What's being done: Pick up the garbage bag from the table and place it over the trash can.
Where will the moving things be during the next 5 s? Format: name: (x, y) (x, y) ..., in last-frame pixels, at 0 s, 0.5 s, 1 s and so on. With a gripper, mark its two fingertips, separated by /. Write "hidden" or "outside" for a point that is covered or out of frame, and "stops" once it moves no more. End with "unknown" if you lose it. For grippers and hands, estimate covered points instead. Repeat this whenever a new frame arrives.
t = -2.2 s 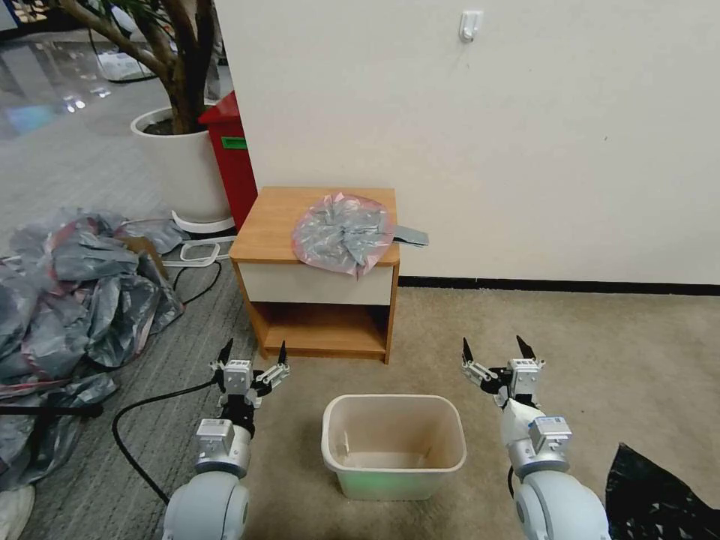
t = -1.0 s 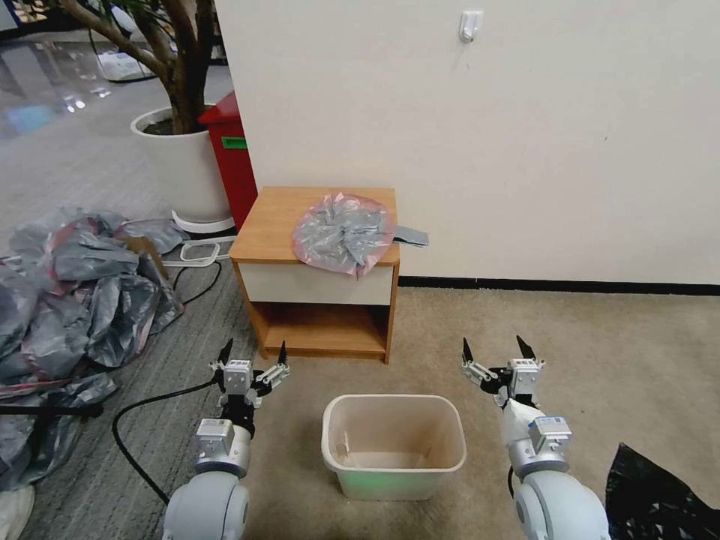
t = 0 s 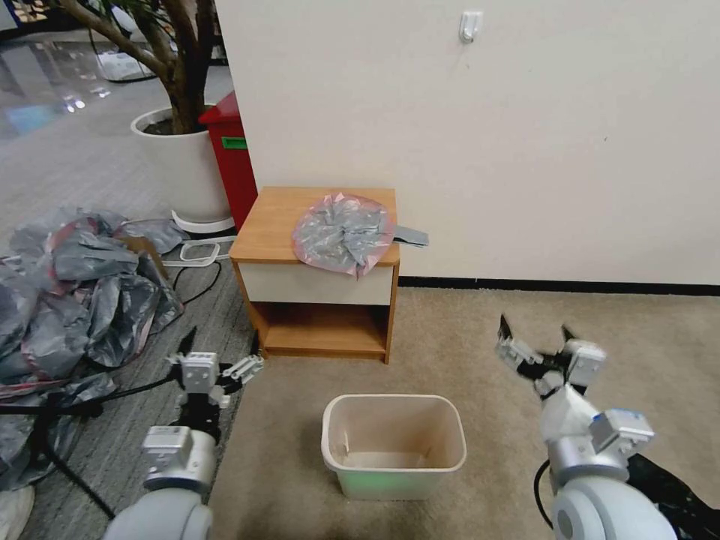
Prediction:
gray garbage bag with pink rim: (348, 234) (348, 234) (348, 234) (348, 234) (348, 234) (347, 237) (345, 303) (343, 386) (342, 421) (341, 425) (342, 428)
robot's left gripper: (195, 327)/(256, 329) (156, 337)/(227, 339) (152, 345)/(223, 345) (144, 347)/(217, 347) (147, 348)/(219, 348) (147, 349)/(219, 349) (150, 348)/(222, 348) (149, 345)/(221, 346) (148, 341)/(221, 342) (151, 340)/(223, 341) (169, 342)/(238, 344)
robot's right gripper: (562, 328)/(503, 317) (527, 313)/(479, 300) (454, 285)/(433, 259) (418, 264)/(409, 232) (418, 248)/(414, 227) (415, 240)/(414, 237) (419, 258)/(419, 258) (408, 333)/(408, 333) (424, 398)/(424, 397) (442, 420)/(430, 407) (470, 427)/(440, 393)

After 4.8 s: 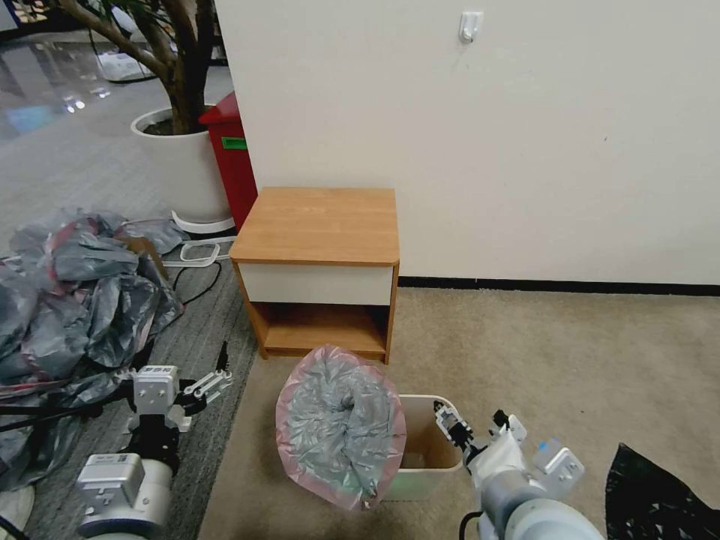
gray garbage bag with pink rim: (341, 428) (343, 428) (346, 428) (351, 429) (356, 432) (360, 435) (363, 436) (362, 428) (361, 416) (364, 404) (364, 403)
cream plastic trash can: (394, 445) (394, 445) (394, 445) (394, 445) (394, 445) (394, 446) (393, 445) (390, 436) (387, 425) (394, 410) (397, 408)
robot's left gripper: (155, 341)/(227, 342) (211, 342)/(275, 351) (276, 361)/(329, 376) (306, 387)/(345, 400) (308, 396)/(345, 406) (307, 408)/(339, 415) (318, 421)/(344, 426) (323, 416)/(333, 417) (325, 385)/(330, 385) (330, 370)/(335, 370) (333, 371)/(338, 372)
robot's right gripper: (459, 431)/(436, 404) (475, 423)/(443, 383) (495, 411)/(464, 370) (521, 370)/(487, 339) (525, 362)/(487, 336) (520, 367)/(482, 341) (510, 375)/(472, 349) (509, 368)/(470, 345) (445, 372)/(403, 370) (419, 388)/(376, 386) (408, 380)/(387, 378)

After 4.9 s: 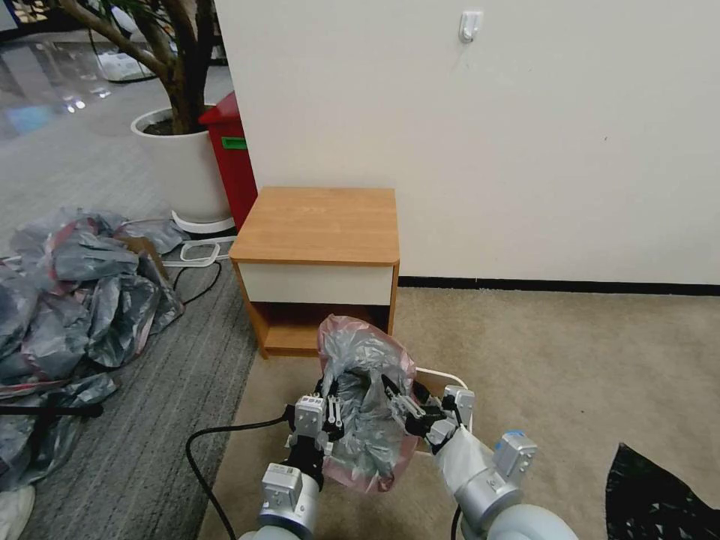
gray garbage bag with pink rim: (364, 403) (364, 404) (378, 389) (388, 382) (390, 382) (393, 381) (377, 375) (362, 355) (356, 346) stops
cream plastic trash can: (397, 408) (397, 406) (399, 407) (398, 397) (396, 391) (394, 386) (379, 376) (364, 360) (358, 352) stops
robot's left gripper: (332, 370)/(337, 371) (331, 372)/(336, 373) (334, 373)/(338, 373) (329, 366)/(333, 366) (329, 362)/(334, 362) (325, 362)/(330, 362) (311, 362)/(315, 362) (290, 349)/(295, 348) stops
robot's right gripper: (409, 381)/(384, 379) (401, 376)/(400, 375) (420, 334)/(420, 334) (446, 332)/(446, 332) (459, 339)/(459, 339) (463, 337)/(456, 335) (468, 336)/(437, 331) (439, 364)/(395, 360) (423, 368)/(378, 367) (409, 367)/(365, 367) (390, 365)/(369, 366)

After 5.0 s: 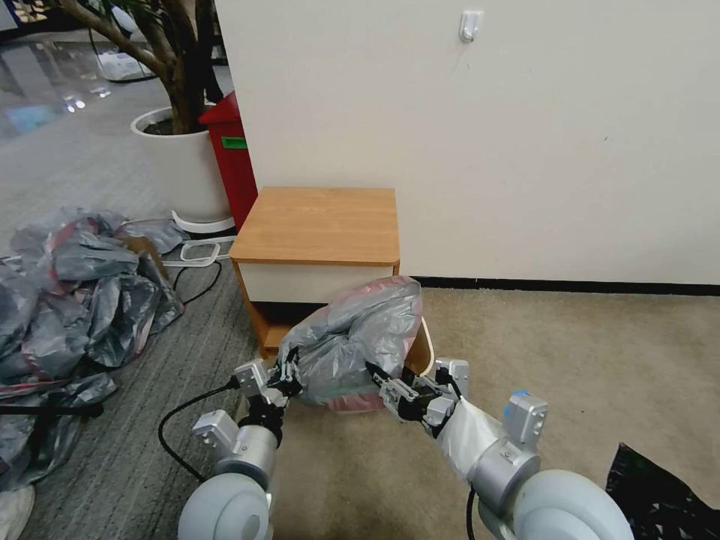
gray garbage bag with pink rim: (353, 344) (351, 342) (353, 335) (350, 335) (343, 333) (345, 336) (354, 337) (356, 337) (356, 335) (359, 336) (362, 339)
cream plastic trash can: (360, 353) (356, 353) (353, 352) (348, 349) (342, 347) (344, 347) (352, 349) stops
robot's left gripper: (292, 346)/(296, 344) (290, 342)/(294, 341) (283, 341)/(287, 339) (278, 339)/(282, 337) (269, 336)/(273, 334) (273, 339)/(276, 337) (282, 339)/(286, 337) (284, 340)/(288, 338) stops
robot's right gripper: (390, 365)/(369, 366) (392, 362)/(391, 362) (416, 359)/(416, 359) (423, 361)/(414, 361) (457, 360)/(421, 357) (461, 316)/(426, 298) (434, 325)/(417, 294) (420, 311)/(411, 294) (416, 301)/(416, 301) (430, 295)/(430, 295) (436, 313)/(436, 313)

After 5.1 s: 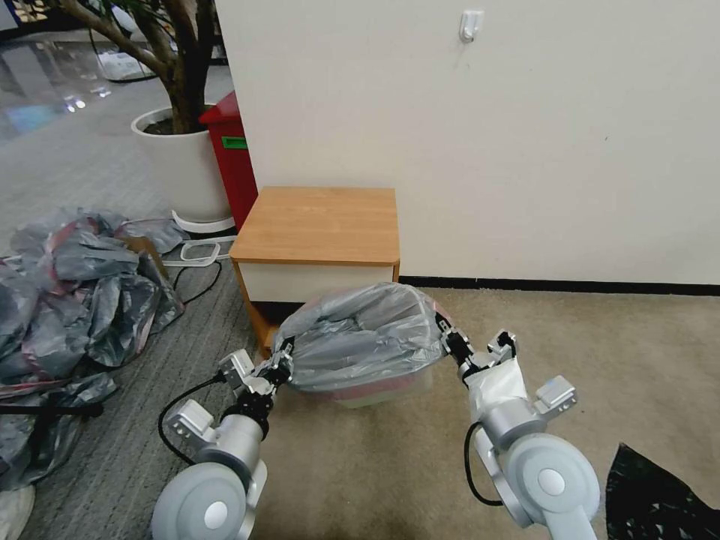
gray garbage bag with pink rim: (362, 340) (358, 337) (357, 339) (352, 337) (345, 349) (338, 363) (336, 366) (341, 365) (348, 363) (351, 359) (351, 354)
cream plastic trash can: (358, 348) (360, 344) (359, 341) (353, 338) (346, 350) (340, 364) (338, 367) (343, 366) (349, 366) (352, 363) (352, 360)
robot's right gripper: (435, 317)/(435, 317) (425, 319)/(425, 319) (427, 333)/(427, 333) (435, 332)/(428, 327) (469, 302)/(447, 288) (364, 286)/(336, 311) (318, 347)/(316, 352) (311, 353)/(311, 353) (318, 353)/(318, 354) (324, 355)/(323, 357) (324, 360)/(324, 360)

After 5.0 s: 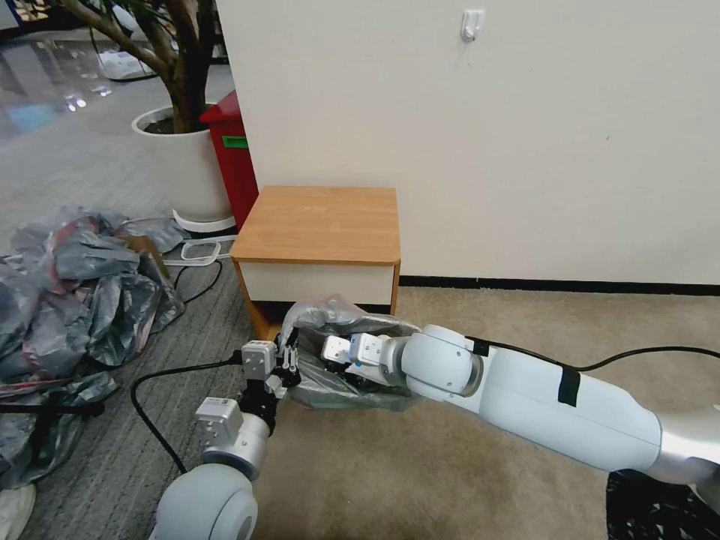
gray garbage bag with pink rim: (351, 354) (356, 352) (359, 351) (361, 350) (356, 351) (352, 354) (348, 360) (352, 372) (366, 396) (378, 415) (384, 430)
cream plastic trash can: (352, 360) (357, 360) (360, 359) (362, 359) (357, 359) (353, 361) (349, 367) (355, 383) (368, 406) (379, 423) (385, 435)
robot's left gripper: (293, 324)/(298, 324) (299, 324)/(304, 325) (304, 323)/(309, 323) (307, 321)/(312, 322) (297, 323)/(302, 323) (296, 333)/(300, 333) (288, 343)/(292, 342) (291, 361)/(295, 360) (304, 382)/(308, 381) (320, 403)/(324, 402) (318, 407)/(328, 406)
robot's right gripper: (324, 360)/(324, 360) (328, 358)/(328, 358) (332, 362)/(332, 362) (334, 362)/(334, 363) (332, 367)/(332, 368) (329, 366)/(329, 366) (333, 363)/(333, 363) (380, 308)/(380, 308) (484, 303)/(470, 304) (513, 328)/(468, 326) (523, 334)/(468, 331)

